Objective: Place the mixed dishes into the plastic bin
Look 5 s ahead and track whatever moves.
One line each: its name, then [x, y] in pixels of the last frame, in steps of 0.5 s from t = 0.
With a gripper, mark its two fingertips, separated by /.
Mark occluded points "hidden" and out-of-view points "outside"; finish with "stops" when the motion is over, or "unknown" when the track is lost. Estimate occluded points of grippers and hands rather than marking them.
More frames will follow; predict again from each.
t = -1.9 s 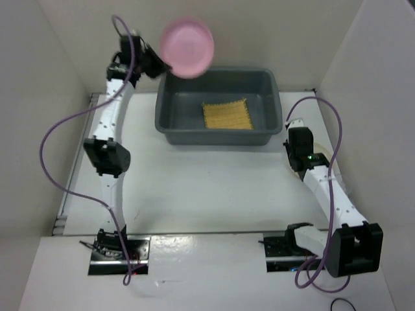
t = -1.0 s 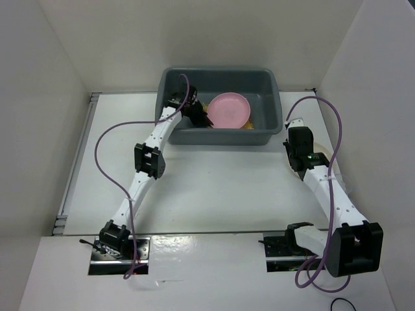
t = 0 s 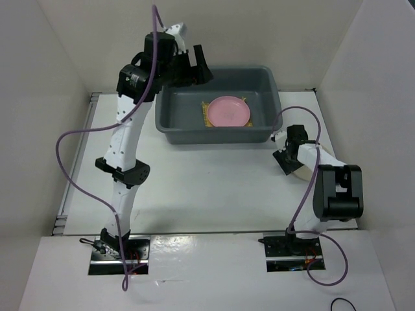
cream plate: [311, 163] [313, 161] [331, 105] [266, 104] [228, 104] [227, 104] [225, 109] stops
robot's left gripper: [188, 79]/[211, 76] [188, 93]/[211, 91] [186, 94]/[209, 92] [151, 116]/[174, 110] [111, 154]/[132, 139] [111, 162]/[130, 147] [114, 159]/[133, 144] [118, 158]/[136, 143] [120, 157]/[138, 143] [126, 157]/[143, 144] [127, 154]/[145, 141]
robot's right gripper: [287, 172]/[296, 167] [295, 168]/[295, 168] [307, 118]/[307, 118] [231, 108]/[231, 108] [217, 109]/[217, 109] [216, 111]/[216, 111] [220, 119]/[223, 115] [235, 90]/[243, 84] [305, 135]/[316, 131] [319, 182]/[331, 179] [327, 182]/[338, 181]

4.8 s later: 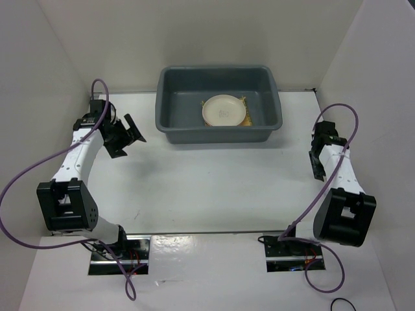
clear plastic cup: hidden hidden hidden hidden [259, 64] hidden hidden hidden [256, 102] stops
robot's left gripper: [127, 153]/[145, 141] [127, 159]/[145, 146] [127, 161]/[144, 148] [125, 162]/[142, 149] [116, 165]/[133, 150] [114, 170]/[132, 155] [114, 171]/[131, 156] [115, 176]/[133, 161] [119, 174]/[136, 160] [125, 168]/[142, 154] [126, 165]/[142, 152]
robot's right gripper: [324, 180]/[336, 178] [327, 187]/[335, 186] [335, 169]/[335, 169] [280, 81]/[280, 81] [244, 95]/[244, 95] [254, 102]/[254, 102] [252, 106]/[254, 105] [253, 96]/[268, 84] [315, 141]/[338, 135] [315, 194]/[338, 190] [317, 201]/[339, 198]

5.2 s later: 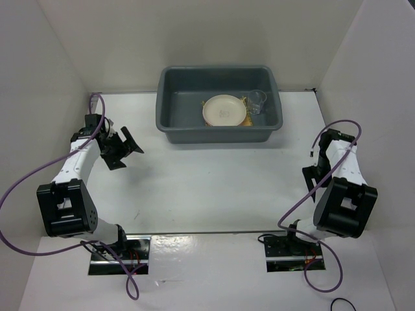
clear plastic cup: hidden hidden hidden hidden [287, 80] [259, 98] [259, 111] [258, 111] [258, 111] hidden hidden
robot's left gripper: [126, 165]/[142, 152] [126, 165]/[142, 152] [125, 171]/[142, 158] [124, 172]/[141, 159] [123, 172]/[140, 159] [120, 170]/[138, 157] [121, 171]/[138, 157] [121, 171]/[138, 158] [121, 172]/[138, 158] [121, 172]/[138, 159] [122, 166]/[138, 153]
robot's right gripper: [315, 201]/[337, 199] [313, 202]/[333, 200] [315, 203]/[327, 202] [326, 176]/[326, 176] [284, 82]/[284, 82] [252, 100]/[252, 100] [256, 114]/[256, 114] [256, 115]/[257, 114] [256, 105]/[269, 96] [268, 126]/[268, 126] [262, 137]/[271, 132]

